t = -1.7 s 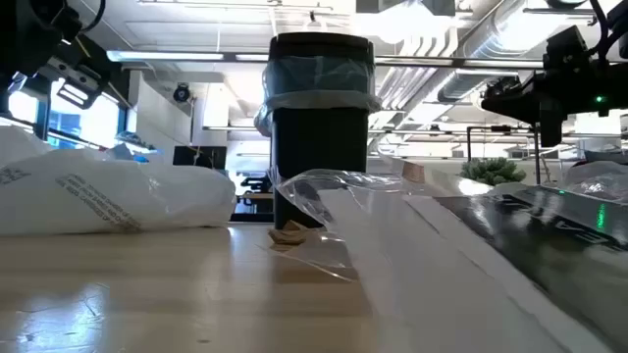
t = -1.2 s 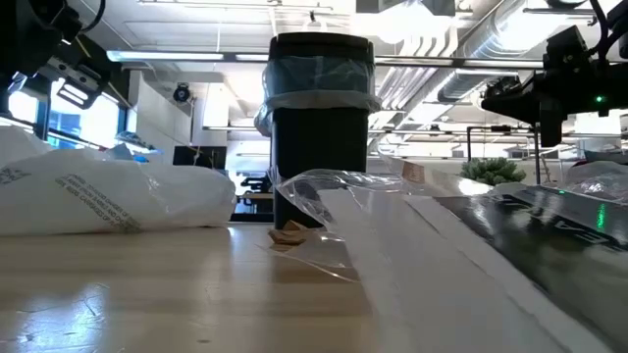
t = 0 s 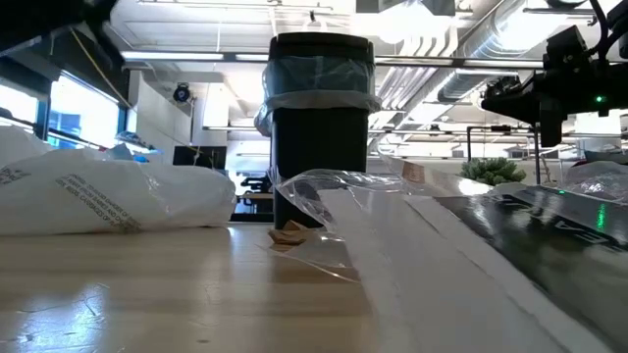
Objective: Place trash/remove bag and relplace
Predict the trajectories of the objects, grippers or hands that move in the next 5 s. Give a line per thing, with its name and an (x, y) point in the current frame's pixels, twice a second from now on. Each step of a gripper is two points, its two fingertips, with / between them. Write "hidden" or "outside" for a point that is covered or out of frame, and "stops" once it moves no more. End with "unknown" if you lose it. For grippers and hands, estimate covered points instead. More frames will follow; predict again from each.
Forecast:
black trash bin with liner: (320, 142) (320, 142) (320, 142) (316, 142) (317, 142) (318, 142) (318, 142) (318, 142) (319, 139) (320, 132) (330, 106)
black bin lid: (321, 47) (321, 47) (321, 47) (318, 49) (318, 44) (319, 39) (319, 39) (319, 39) (320, 35) (321, 28) (330, 4)
robot's left gripper: outside outside (354, 24)/(354, 24) (339, 40)/(339, 40) (345, 41)/(345, 41) outside (316, 34)/(323, 22) (316, 58)/(324, 49) (319, 51)/(322, 47) (327, 35)/(330, 32) (332, 5)/(335, 1)

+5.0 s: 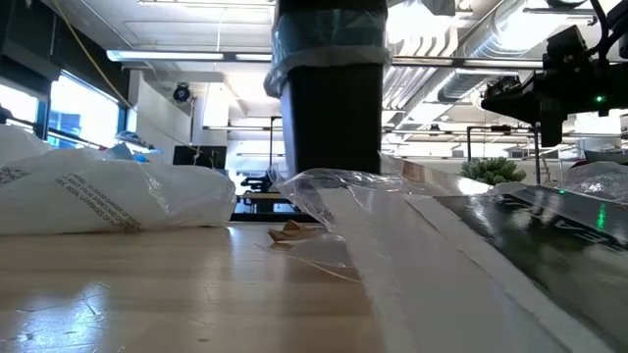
black trash bin with liner: (330, 106) (317, 115) (305, 125) (292, 134) stops
black bin lid: (330, 4) hidden hidden hidden (143, 64) (64, 161) (14, 217) stops
robot's left gripper: (332, 5)/(335, 1) (333, 5)/(335, 2) outside outside outside outside outside outside outside outside outside

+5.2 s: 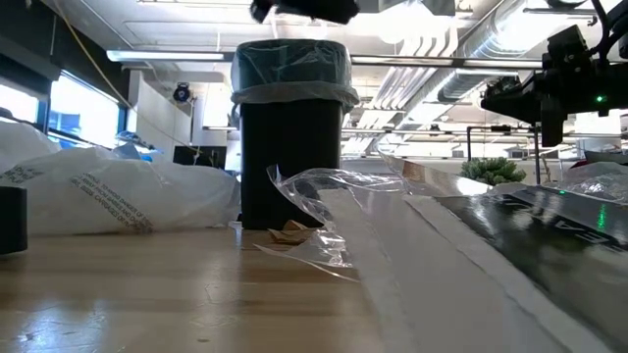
clear plastic wrapper: (368, 216) (368, 216) (368, 216) (368, 216) (368, 216) (368, 216) (368, 216) (369, 215) (375, 213) (380, 210) (380, 210)
black and white packaging sheet: (496, 263) (496, 263) (496, 263) (496, 263) (496, 263) (496, 263) (496, 263) (497, 263) (504, 265) (509, 267) (509, 268)
robot's left gripper: (349, 16)/(354, 10) outside outside outside outside (263, 1)/outside outside outside outside stops
robot's right gripper: (481, 102)/(481, 102) (480, 97)/(480, 97) (484, 65)/(484, 65) (490, 59)/(490, 59) (485, 56)/(485, 56) outside (419, 27)/(405, 53) (369, 188)/(375, 194) (365, 241)/(377, 239) (364, 235)/(372, 233) (323, 182)/(333, 185)

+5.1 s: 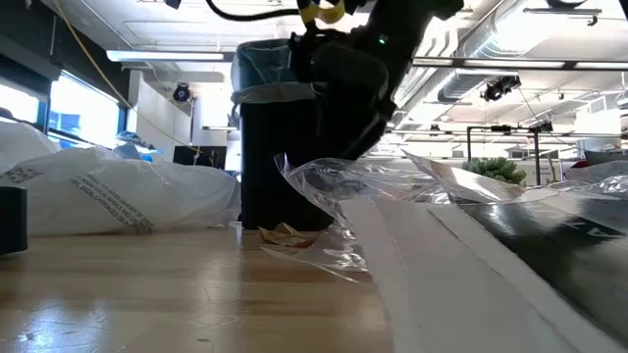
crumpled brown paper: (305, 237) (305, 237) (305, 237) (305, 237) (310, 232) (381, 164) (341, 77) (302, 37) hidden hidden hidden
clear plastic wrapper: (380, 210) (380, 210) (380, 210) (380, 210) (383, 206) (400, 224) stops
black and white packaging sheet: (509, 269) (509, 269) (509, 269) (509, 269) (512, 263) (496, 302) stops
robot's right gripper: (316, 175)/(327, 178) (324, 133)/(334, 142) (343, 174)/(354, 183) (409, 210)/(397, 211) (405, 266)/(390, 259) (372, 170)/(372, 170) outside (295, 36)/(295, 36) (298, 58)/(303, 66) outside outside/(474, 21)

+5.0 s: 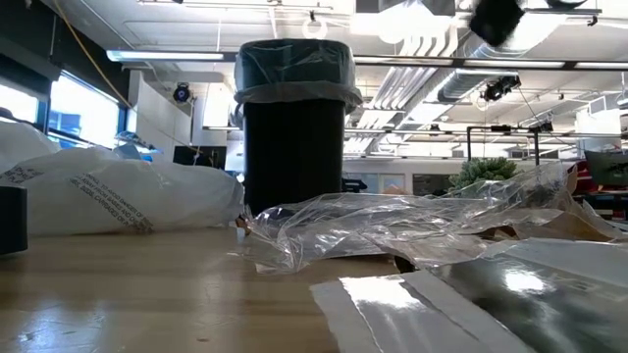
brown cardboard scrap: (571, 204) (571, 204) (577, 206) (585, 209) hidden hidden hidden (274, 26) (274, 27) (265, 42) (265, 45)
clear plastic wrapper: (397, 224) (397, 224) (397, 224) (391, 224) (370, 224) (348, 224) stops
robot's right gripper: outside/(474, 21) (588, 94)/(527, 122) (514, 198)/(471, 189) (515, 258)/(477, 243) (487, 225)/(487, 225) outside outside (287, 27)/(292, 33) (287, 17)/(298, 30) (300, 52)/(313, 59) (286, 25)/(295, 34)

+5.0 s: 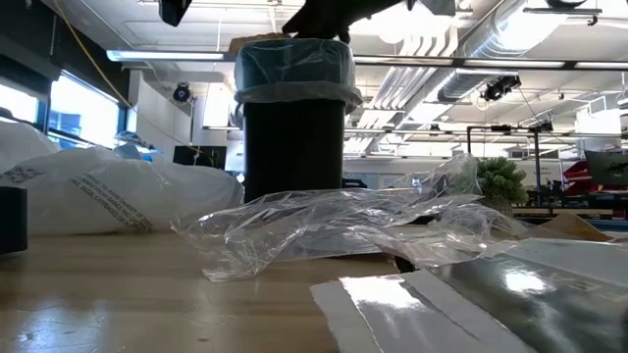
robot's left gripper: outside outside outside outside (255, 33)/(255, 33) (304, 19)/(304, 19) (251, 20)/(253, 18) (253, 57)/(256, 58) (270, 28)/(270, 28) (301, 60)/(302, 61) (297, 36)/(303, 35)
robot's right gripper: (286, 25)/(295, 34) (293, 56)/(295, 57) (292, 26)/(294, 29) outside outside outside outside outside outside outside outside

